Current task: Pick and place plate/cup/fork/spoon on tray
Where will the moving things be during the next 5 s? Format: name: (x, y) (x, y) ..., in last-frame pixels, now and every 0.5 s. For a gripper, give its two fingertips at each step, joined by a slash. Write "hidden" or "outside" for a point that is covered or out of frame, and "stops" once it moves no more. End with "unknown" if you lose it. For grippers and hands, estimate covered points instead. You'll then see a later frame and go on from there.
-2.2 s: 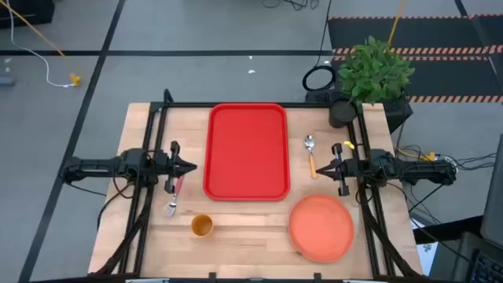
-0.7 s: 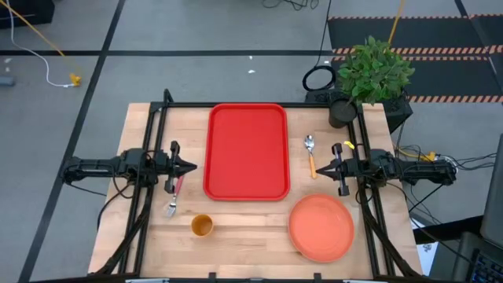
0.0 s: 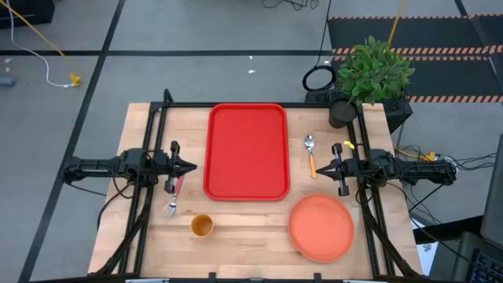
robot's left gripper: (197, 167)/(197, 168) (197, 167)/(197, 168) (182, 147)/(182, 148) (140, 124)/(140, 125) (149, 117)/(149, 118) (165, 109)/(164, 110) (188, 145)/(188, 147) (204, 147)/(204, 149) (209, 156)/(208, 158) (223, 191)/(223, 192) (218, 226)/(217, 230)
robot's right gripper: (315, 174)/(315, 174) (315, 174)/(315, 174) (315, 174)/(315, 174) (315, 174)/(315, 174) (316, 171)/(316, 171) (323, 165)/(323, 165) (329, 161)/(329, 161) (333, 140)/(333, 140) (300, 141)/(300, 141) (282, 174)/(282, 174) (286, 183)/(286, 183)

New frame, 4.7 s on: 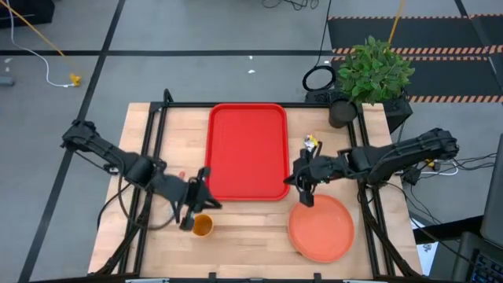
orange cup: (202, 226) (202, 226) (202, 226) (202, 226) (210, 222) hidden (223, 105) stops
robot's left gripper: (222, 207)/(222, 208) (212, 228)/(209, 238) (202, 228)/(199, 241) (203, 231)/(200, 240) (207, 231)/(207, 232) (217, 178)/(217, 179) (218, 125)/(218, 125) (219, 106)/(219, 106) (223, 107)/(223, 108) (222, 109)/(222, 109) (225, 112)/(225, 112)

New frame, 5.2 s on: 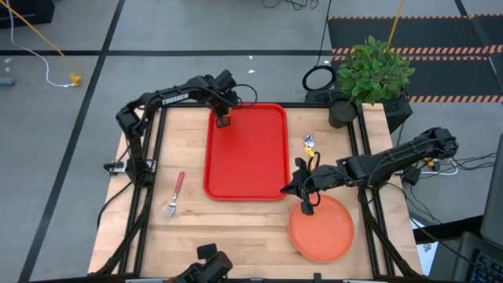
robot's left gripper: (226, 113)/(226, 114) (223, 113)/(223, 114) (223, 112)/(223, 113) (221, 107)/(223, 113) (223, 105)/(225, 112) (231, 145)/(230, 154) (230, 184)/(229, 193) (241, 199)/(240, 209) (248, 205)/(248, 215) (250, 209)/(250, 219) (253, 203)/(252, 214)
robot's right gripper: (281, 190)/(281, 190) (281, 190)/(281, 190) (280, 190)/(280, 190) (280, 190)/(280, 190) (279, 190)/(279, 190) (279, 191)/(279, 191) (282, 202)/(282, 202) (299, 222)/(299, 222) (318, 238)/(318, 238) (349, 261)/(349, 261) (357, 266)/(357, 266)

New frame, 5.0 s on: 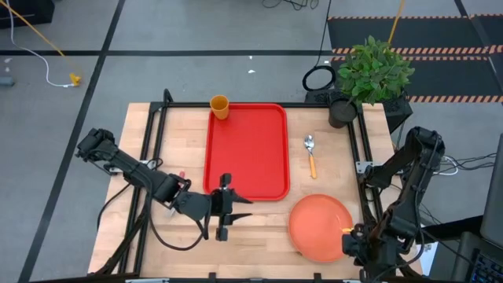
salmon-colored round plate: (321, 228) (321, 228) (321, 228) (321, 228) (322, 227) (322, 226) (324, 224) (318, 208) (297, 176) (270, 146) (252, 128)
robot's left gripper: (253, 203)/(252, 214) (253, 201)/(253, 211) (252, 202)/(252, 212) (254, 203)/(253, 214) (254, 204)/(254, 214) (254, 205)/(254, 215) (254, 204)/(253, 215) (257, 194)/(256, 204) (246, 173)/(246, 182) (223, 157)/(224, 165) (209, 148)/(211, 157)
robot's right gripper: (357, 266)/(357, 266) (353, 271)/(350, 262) (343, 266)/(339, 257) (340, 262)/(337, 255) (340, 260)/(337, 254) (341, 257)/(341, 257) (341, 257)/(341, 257) (335, 238)/(335, 238) (311, 206)/(311, 206) (282, 174)/(282, 174) (258, 157)/(258, 157)

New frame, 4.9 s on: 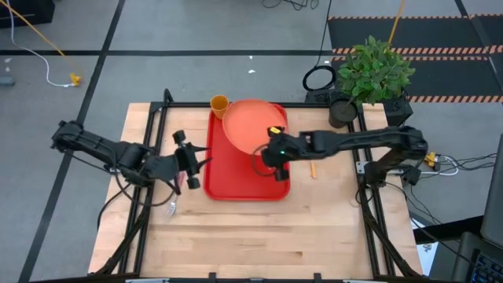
salmon-colored round plate: (254, 127) (244, 136) (241, 137) stops
robot's left gripper: (210, 149)/(213, 158) (209, 148)/(211, 156) (209, 148)/(211, 157) (209, 148)/(211, 157) (209, 148)/(211, 157) (209, 148)/(211, 157) (208, 147)/(211, 155) (192, 161)/(198, 166) (179, 187)/(186, 190) (173, 193)/(180, 196) (171, 193)/(178, 196)
robot's right gripper: (262, 156)/(262, 156) (252, 160)/(252, 160) (249, 161)/(249, 161) (248, 161)/(248, 161) (248, 161)/(248, 160) (248, 161)/(248, 158) (258, 171)/(257, 167) (279, 173)/(278, 169) (284, 154)/(283, 150) (283, 164)/(282, 160) (284, 177)/(284, 173)

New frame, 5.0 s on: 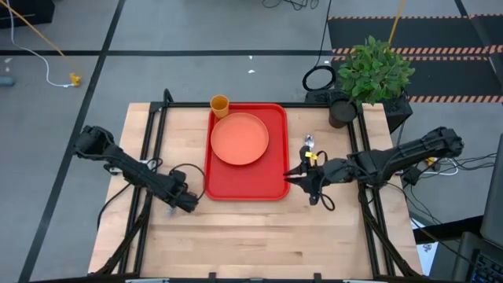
fork with pink handle: (176, 195) (177, 194) (177, 193) (194, 178) (218, 164) hidden hidden hidden hidden (244, 175) (244, 175)
robot's left gripper: (171, 193)/(178, 196) (176, 195)/(178, 196) (173, 193)/(175, 194) (187, 179)/(188, 180) (217, 163)/(218, 165) (236, 162)/(237, 164) (239, 173)/(239, 176) (243, 173)/(243, 176) (243, 173)/(243, 175) (243, 171)/(243, 176) (246, 173)/(246, 179)

